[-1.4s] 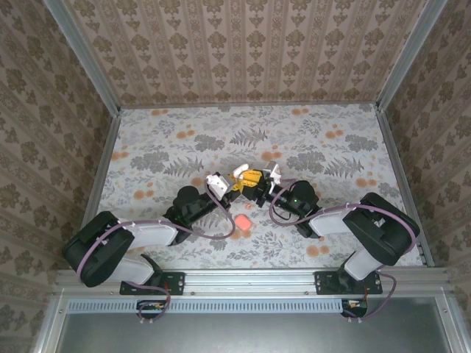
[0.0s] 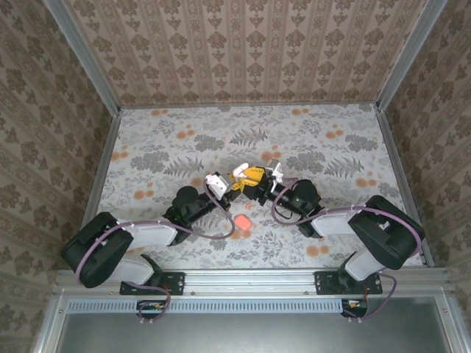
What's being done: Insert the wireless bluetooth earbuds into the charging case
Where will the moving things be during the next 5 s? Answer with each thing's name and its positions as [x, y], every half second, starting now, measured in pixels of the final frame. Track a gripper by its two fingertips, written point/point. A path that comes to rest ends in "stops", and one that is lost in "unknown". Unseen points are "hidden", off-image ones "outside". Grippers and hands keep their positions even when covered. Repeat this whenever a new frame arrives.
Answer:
white charging case: [240, 171] [240, 172] [237, 174] [231, 176] [223, 178] [222, 177] [222, 177] [215, 178] [212, 182] stops
white earbud: [241, 174] hidden hidden [274, 207] [274, 207] [274, 207] hidden [274, 207] hidden hidden hidden
robot's left gripper: [240, 178]/[243, 181] [240, 178]/[243, 181] [234, 178]/[237, 181] [229, 181]/[232, 184] [220, 184]/[223, 186] [219, 183]/[222, 186] [219, 183]/[222, 186] [213, 183]/[217, 186] [209, 189]/[212, 191] stops
robot's right gripper: [240, 178]/[245, 171] [242, 176]/[248, 169] [259, 173]/[267, 168] [269, 175]/[279, 169] [260, 191]/[270, 190] [266, 203]/[277, 202] [270, 212]/[281, 211] [276, 203]/[283, 191] [278, 211]/[276, 198] [274, 213]/[272, 203] [273, 210]/[272, 205]

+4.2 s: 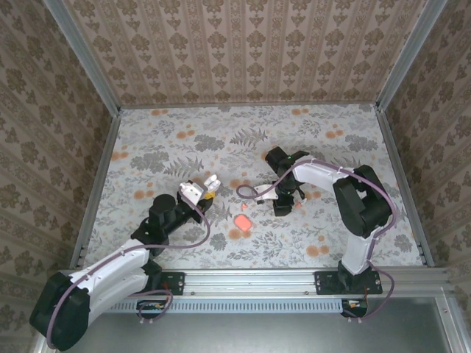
white charging case: [212, 184] [212, 184] [214, 185] [225, 186] [241, 181] [244, 177] [245, 175] [247, 171] stops
white earbud: hidden hidden hidden hidden [260, 179] [253, 178] [249, 177] [247, 176] [244, 176] stops
robot's left gripper: [209, 190]/[212, 192] [209, 190]/[212, 192] [210, 191]/[213, 194] [222, 191]/[225, 194] [240, 186]/[242, 190] [244, 183]/[246, 187] [245, 179]/[247, 182] stops
robot's right gripper: [276, 213]/[274, 202] [273, 212]/[272, 204] [272, 209]/[271, 204] [261, 196]/[262, 191] [259, 182]/[261, 177] [253, 180]/[256, 175] [249, 181]/[251, 176] [245, 180]/[247, 175] [243, 179]/[245, 174] stops

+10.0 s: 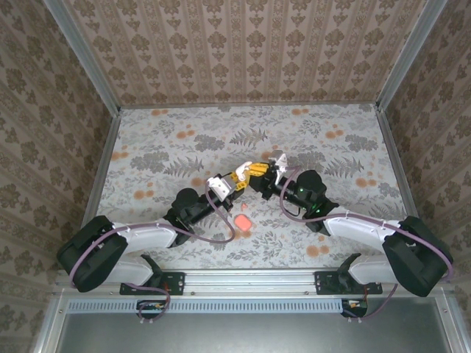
white charging case: [244, 171] [243, 169] [243, 167] [244, 164] [234, 166] [225, 167] [218, 168] [215, 170] [209, 171] [205, 171] [204, 171]
white earbud: [247, 168] [248, 168] [248, 168] [248, 168] hidden [269, 216] hidden hidden [269, 216] stops
robot's left gripper: [243, 176]/[246, 180] [243, 174]/[246, 178] [243, 173]/[246, 177] [244, 170]/[247, 174] [234, 170]/[237, 173] [223, 172]/[226, 174] [216, 173]/[220, 176] [214, 176]/[218, 178] [207, 176]/[211, 178] [204, 177]/[208, 179] [203, 177]/[207, 179]
robot's right gripper: [246, 170]/[250, 167] [248, 170]/[250, 167] [245, 174]/[247, 170] [245, 172]/[248, 168] [255, 175]/[258, 171] [262, 200]/[265, 199] [268, 215]/[273, 215] [270, 209]/[281, 209] [270, 210]/[282, 208] [266, 214]/[277, 212] [264, 215]/[273, 214]

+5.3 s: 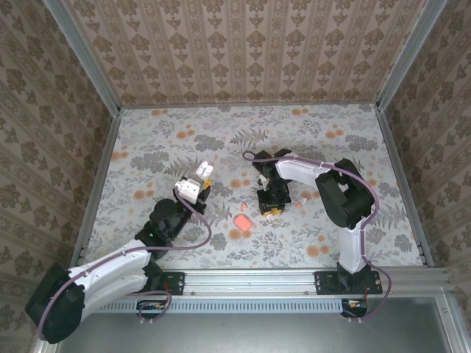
white charging case: [204, 171] [219, 171] [233, 172] [248, 172] [248, 171] [249, 169] [249, 168] [245, 170] [241, 171] [235, 174] [233, 173]
white earbud: [269, 216] [265, 201] [261, 186] [257, 171] hidden hidden hidden hidden [241, 174] [235, 176] [233, 175]
robot's left gripper: [203, 177]/[207, 179] [210, 181]/[213, 183] [233, 183]/[236, 186] [246, 178]/[248, 181] [247, 176]/[250, 179] [248, 175]/[251, 179] [248, 174]/[251, 177] [247, 173]/[250, 176] [239, 177]/[242, 180] [233, 179]/[236, 182] [232, 178]/[235, 181]
robot's right gripper: [266, 215]/[272, 214] [265, 210]/[271, 210] [260, 180]/[265, 180] [259, 170]/[263, 169] [251, 170]/[254, 168] [247, 171]/[251, 169] [246, 171]/[252, 168] [259, 164]/[268, 161] [293, 188]/[304, 191] [298, 194]/[307, 197] [298, 198]/[308, 200]

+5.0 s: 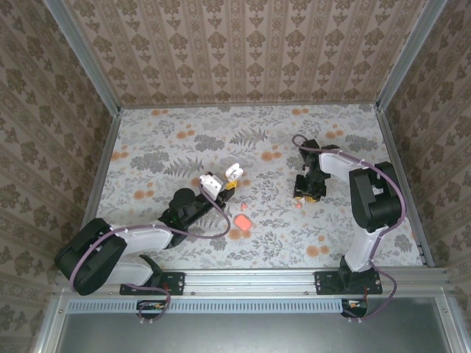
white charging case: [233, 173] [233, 173] [233, 175] [239, 178] [245, 175] [248, 175] [251, 175] [254, 175] stops
white earbud: [233, 175] [233, 175] [234, 177] [240, 180] [246, 178] [248, 177] [251, 178] [253, 178] stops
white earbud: [303, 200] [303, 200] [303, 201] hidden hidden hidden hidden hidden [261, 167] stops
robot's left gripper: [232, 178]/[235, 181] [230, 179]/[233, 182] [231, 180]/[234, 183] [237, 182]/[240, 184] [242, 179]/[245, 182] [245, 181]/[248, 184] [250, 181]/[253, 183] [253, 180]/[255, 183] stops
robot's right gripper: [298, 198]/[308, 200] [301, 199]/[307, 200] [301, 197]/[306, 198] [294, 185]/[298, 185] [288, 178]/[292, 178] [285, 175]/[289, 175] [272, 167]/[276, 166] [263, 167]/[266, 166] stops

